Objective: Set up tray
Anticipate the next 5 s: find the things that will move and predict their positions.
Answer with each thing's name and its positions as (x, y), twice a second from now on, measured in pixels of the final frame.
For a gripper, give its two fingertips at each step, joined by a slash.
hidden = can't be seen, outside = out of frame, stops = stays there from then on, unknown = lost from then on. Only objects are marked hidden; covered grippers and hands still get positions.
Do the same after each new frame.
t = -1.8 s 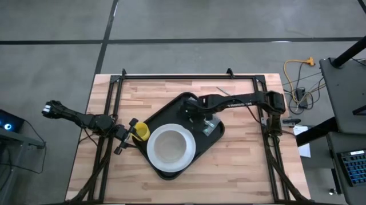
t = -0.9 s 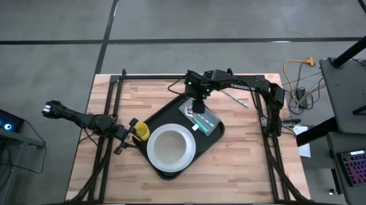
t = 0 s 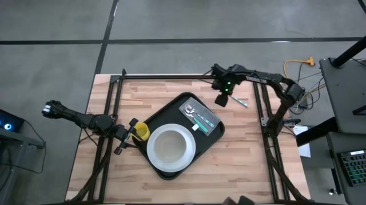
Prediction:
knife with teal handle: (232, 97) (232, 97) (232, 97) (232, 97) (232, 97) (232, 99) (233, 99) (230, 99) (220, 101) (204, 108) (201, 113)
robot's right gripper: (220, 102)/(223, 97) (229, 99)/(232, 95) (231, 100)/(235, 96) (234, 103)/(237, 100) (236, 101)/(236, 101) (235, 103)/(236, 102) (235, 104)/(238, 101) (235, 103)/(235, 102) (223, 106)/(223, 106) (209, 113)/(209, 113) (206, 116)/(206, 116)

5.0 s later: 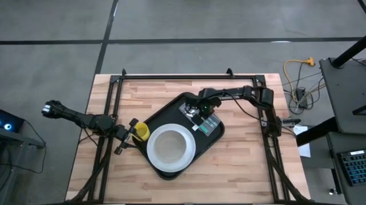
knife with teal handle: (201, 113) (198, 117) (196, 119) stops
black tray: (178, 136) (173, 138) (170, 140) stops
white plate: (171, 147) (165, 150) (161, 151) stops
off-white bowl: (170, 146) (163, 148) (160, 150) stops
yellow cup: (141, 132) (136, 132) stops
gray napkin: (200, 117) (195, 121) (192, 122) stops
spoon with teal handle: (196, 120) (190, 124) (188, 126) stops
fork with teal handle: (200, 116) (195, 120) (192, 122) stops
robot's right gripper: (206, 116)/(206, 116) (202, 122)/(202, 122) (197, 125)/(198, 125) (196, 126)/(199, 124) (195, 123)/(197, 122) (191, 128)/(192, 126) (190, 136)/(189, 133) (216, 130)/(215, 128) (226, 129)/(226, 126) stops

